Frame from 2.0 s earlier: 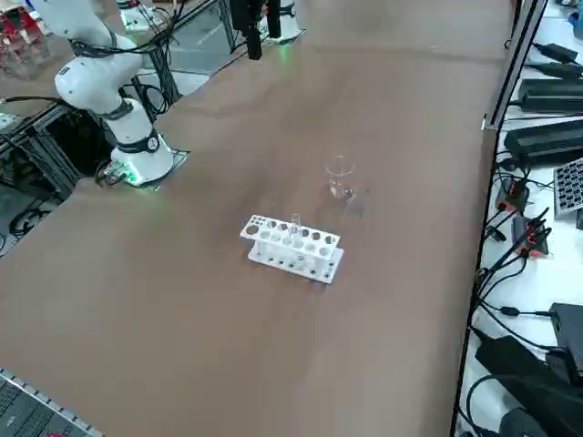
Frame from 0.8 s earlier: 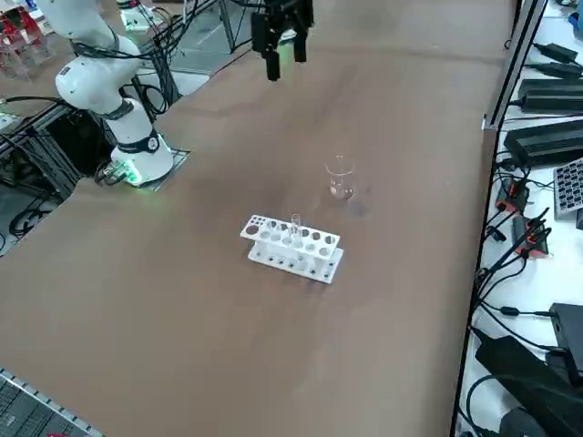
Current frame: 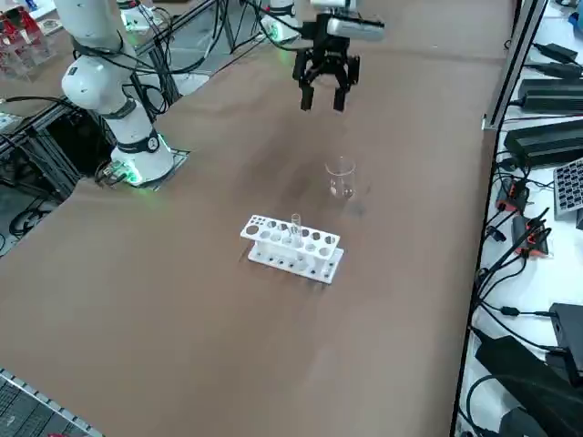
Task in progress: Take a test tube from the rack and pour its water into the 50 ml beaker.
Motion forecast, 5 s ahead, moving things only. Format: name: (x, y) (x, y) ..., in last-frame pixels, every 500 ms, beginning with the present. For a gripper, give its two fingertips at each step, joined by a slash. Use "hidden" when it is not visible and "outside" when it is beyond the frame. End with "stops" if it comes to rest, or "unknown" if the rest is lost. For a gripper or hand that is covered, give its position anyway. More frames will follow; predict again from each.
gripper: (304, 107)/(336, 106) (304, 142)/(340, 151) (295, 177)/(330, 188) (288, 196)/(323, 205) (286, 210)/(319, 218) (286, 218)/(317, 226) (284, 226)/(313, 234) (283, 231)/(311, 239) (282, 234)/(308, 242) stops

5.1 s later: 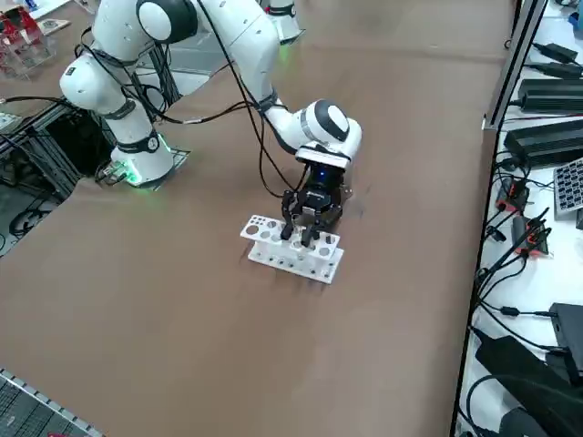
clear glass test tube: (298, 239) (300, 239) (304, 226) (312, 200) (319, 173) (329, 146) (338, 119) (343, 112) (344, 114) (343, 119) (341, 123)
gripper: (286, 238)/(303, 244) (291, 239)/(300, 242) (293, 231)/(302, 234) (300, 204)/(309, 207) (309, 163)/(318, 165) (325, 127)/(335, 130) (334, 114)/(342, 117) (336, 120)/(343, 123) (339, 124)/(346, 126) (338, 133)/(344, 135) (334, 140)/(340, 142)

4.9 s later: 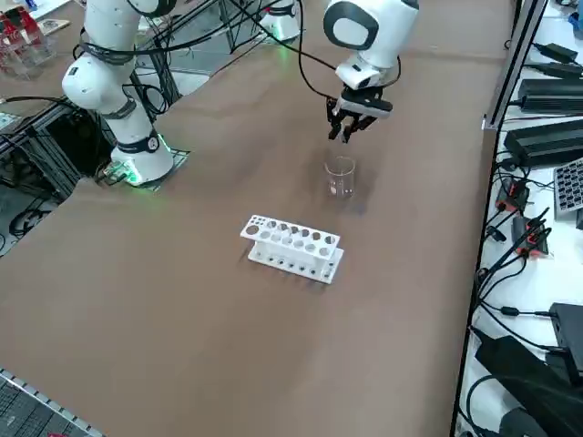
clear glass test tube: (342, 122) (338, 124) (335, 127) (335, 126) (334, 126) (333, 125) (334, 124) (334, 122) (334, 123) (333, 125) (330, 132)
gripper: (334, 138)/(341, 140) (330, 145)/(336, 146) (328, 147)/(334, 148) (326, 147)/(332, 148) (326, 147)/(332, 147) (326, 147)/(333, 147) (327, 146)/(334, 147) (329, 145)/(336, 145) (327, 148)/(334, 149) (332, 146)/(339, 148) (321, 134)/(328, 137)

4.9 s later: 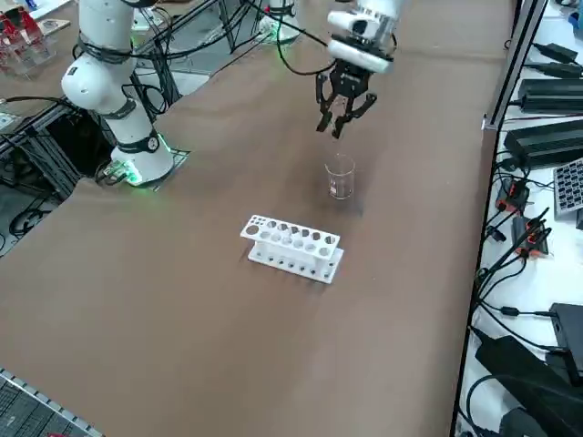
clear glass test tube: (332, 126) (323, 149) (314, 173) (305, 195) (299, 209) (297, 215) (295, 218) (293, 221) (292, 226) (292, 230) (293, 233)
gripper: (325, 134)/(333, 137) (309, 136)/(318, 140) (295, 161)/(304, 165) (292, 183)/(300, 186) (284, 198)/(291, 201) (282, 201)/(289, 204) (278, 205)/(284, 209) (280, 209)/(286, 212) (278, 213)/(285, 217) (279, 217)/(285, 221) (281, 221)/(287, 225)

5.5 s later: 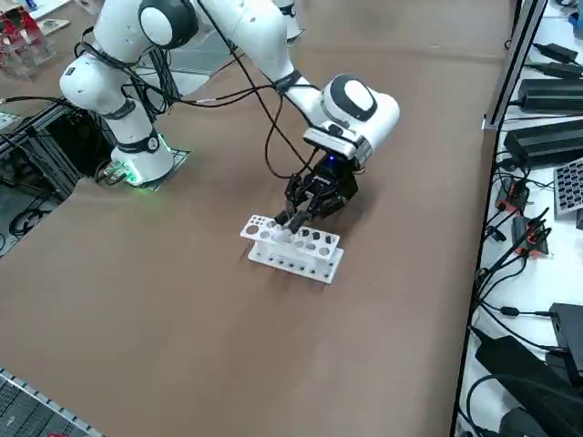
gripper: (281, 224)/(288, 228) (281, 226)/(288, 230) (283, 227)/(290, 231) (284, 226)/(291, 230) (284, 228)/(290, 232) (284, 229)/(291, 233) (283, 232)/(290, 236) (283, 232)/(290, 237) (279, 230)/(295, 239) (275, 220)/(305, 238) (283, 185)/(316, 208)

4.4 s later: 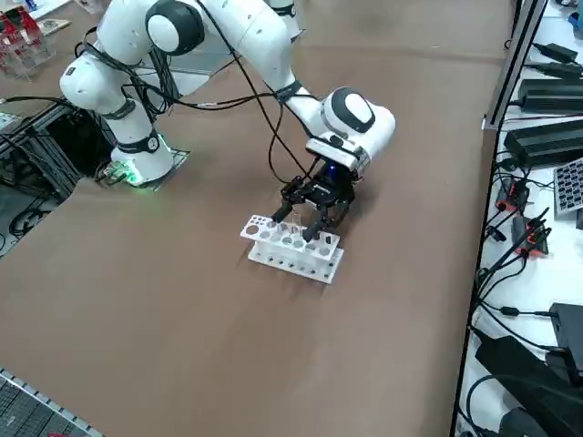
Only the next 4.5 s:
gripper: (275, 221)/(305, 239) (280, 198)/(312, 219) (286, 148)/(322, 173) (289, 108)/(325, 128) (296, 83)/(325, 87) (295, 74)/(318, 61) (280, 69)/(302, 52) (261, 63)/(278, 43) (257, 53)/(273, 33) (256, 54)/(272, 34)

